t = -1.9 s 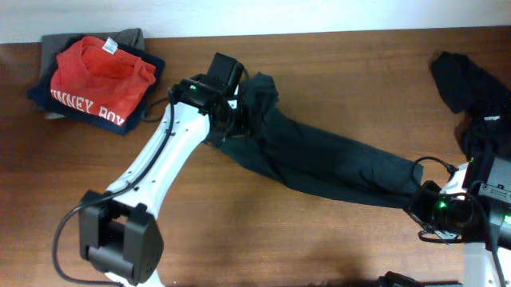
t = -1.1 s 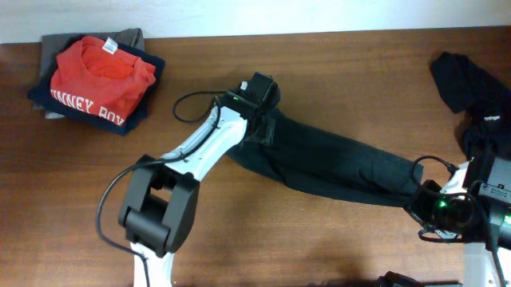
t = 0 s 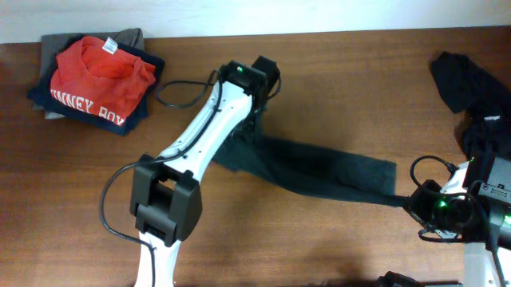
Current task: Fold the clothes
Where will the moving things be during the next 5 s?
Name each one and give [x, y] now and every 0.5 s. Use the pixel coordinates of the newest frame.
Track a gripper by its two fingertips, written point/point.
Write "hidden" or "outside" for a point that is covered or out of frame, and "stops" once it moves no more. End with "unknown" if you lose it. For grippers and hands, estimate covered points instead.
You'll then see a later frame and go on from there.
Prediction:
dark green Nike T-shirt: [297, 161] [290, 164] [283, 167] [278, 169] [278, 169] [278, 169] [276, 166] [271, 165] [267, 165] [258, 167] [258, 167]
robot's left gripper: [220, 131]/[220, 131] [185, 113]/[194, 112] [186, 120]/[212, 118] [206, 142]/[224, 139] [214, 155]/[231, 154] [220, 159]/[225, 159] [188, 174]/[189, 174] [162, 185]/[170, 185] [141, 188]/[169, 190] [107, 193]/[136, 187] [144, 179]/[172, 169]

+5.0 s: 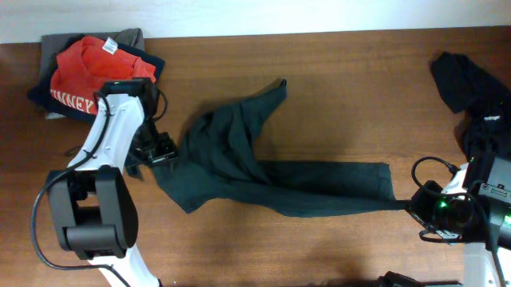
robot's left gripper: [144, 179]/[172, 169] [148, 185]/[172, 170] [140, 178]/[162, 163] [137, 174]/[159, 160] [134, 174]/[157, 161] [136, 178]/[158, 165] [135, 176]/[158, 164] [152, 166]/[165, 161] [161, 163]/[161, 163] [151, 162]/[151, 162] [117, 141]/[117, 141]
robot's right gripper: [413, 206]/[414, 206] [416, 207]/[416, 207] [418, 204]/[418, 204] [416, 203]/[416, 203] [415, 203]/[415, 203] [415, 203]/[415, 203] [415, 203]/[415, 203] [415, 203]/[415, 203] [415, 203]/[416, 204] [413, 204]/[414, 204] [439, 200]/[439, 200]

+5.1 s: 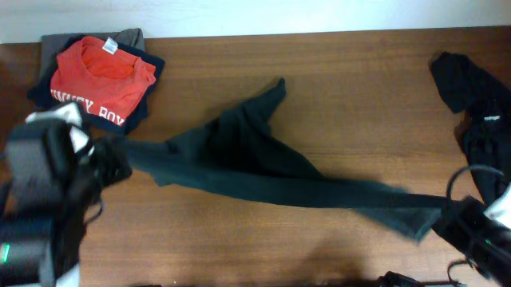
dark green Nike T-shirt: [262, 167] [249, 201] [251, 217] [280, 161] [299, 123] [299, 128] [299, 133] [306, 122] [317, 100] [312, 97] [304, 99]
robot's left gripper: [112, 148]/[112, 148] [68, 185]/[68, 185] [49, 201]/[49, 201] [70, 27]/[70, 27] outside [135, 81]/[135, 81] [132, 85]/[132, 85] [101, 107]/[101, 107] outside outside [138, 90]/[144, 87]
robot's right gripper: [446, 203]/[446, 203] [464, 202]/[464, 202] [481, 200]/[481, 200] [496, 68]/[496, 68] outside [462, 72]/[463, 72] [483, 85]/[484, 85] [493, 102]/[493, 102] outside outside [479, 78]/[479, 78]

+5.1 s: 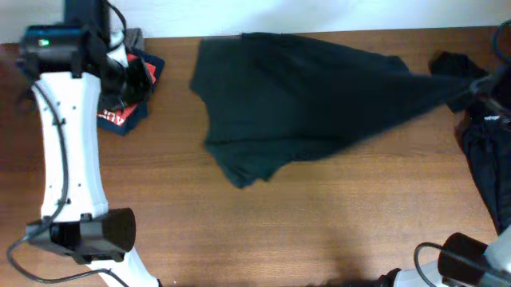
dark green Nike T-shirt: [302, 100] [317, 111] [317, 111] [317, 111] [317, 111] [317, 111] [313, 116] [310, 120] [307, 125] stops
robot's left gripper: [144, 105]/[150, 102] [172, 134]/[187, 129] [245, 167]/[258, 167] [252, 170]/[267, 167] [253, 174]/[268, 170] [259, 171]/[261, 171] [230, 180]/[230, 180] [214, 190]/[214, 190] [236, 228]/[236, 228] [245, 242]/[248, 242] [223, 188]/[227, 187]
robot's right gripper: [471, 89]/[471, 89] [434, 124]/[462, 144] [437, 129]/[463, 147] [437, 129]/[463, 147] [437, 130]/[463, 148] [437, 130]/[463, 148] [437, 130]/[463, 148] [435, 138]/[460, 155] [435, 138]/[459, 155] [435, 138]/[460, 155] [437, 150]/[444, 155]

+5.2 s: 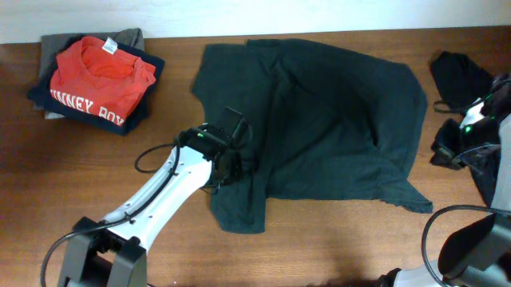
dark green Nike T-shirt: [305, 128] [305, 128] [303, 129] [294, 131] [280, 135] [270, 138] [270, 138] [272, 140] [276, 144] stops
robot's left gripper: [222, 176]/[224, 176] [217, 172]/[217, 172] [209, 169]/[209, 169] [166, 167]/[166, 167] [144, 170]/[144, 170] [143, 171]/[144, 170] [143, 171]/[144, 170] [143, 171]/[144, 170] [141, 169]/[146, 167] [127, 145]/[133, 142] [146, 127]/[160, 123]
robot's right gripper: [431, 161]/[431, 161] [407, 183]/[407, 183] [407, 181]/[407, 181] [396, 176]/[396, 176] [388, 158]/[388, 158] [384, 151]/[384, 151] [382, 158]/[382, 158] [393, 156]/[393, 156] [422, 157]/[422, 157] [450, 129]/[450, 129] [452, 145]/[452, 145]

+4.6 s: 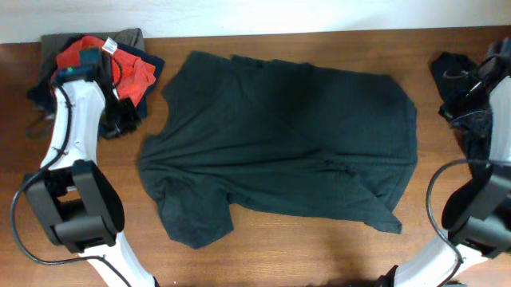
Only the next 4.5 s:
robot's left gripper: [121, 135]/[131, 131] [150, 128]/[173, 122] [150, 134]/[188, 125] [150, 136]/[188, 127] stops
robot's right gripper: [450, 126]/[451, 126] [443, 152]/[444, 152] [399, 194]/[399, 194] [388, 208]/[388, 208] [390, 209]/[390, 209] [408, 211]/[408, 211] [406, 195]/[406, 195] [389, 193]/[390, 194] [390, 198]/[390, 198] [405, 198]/[405, 198]

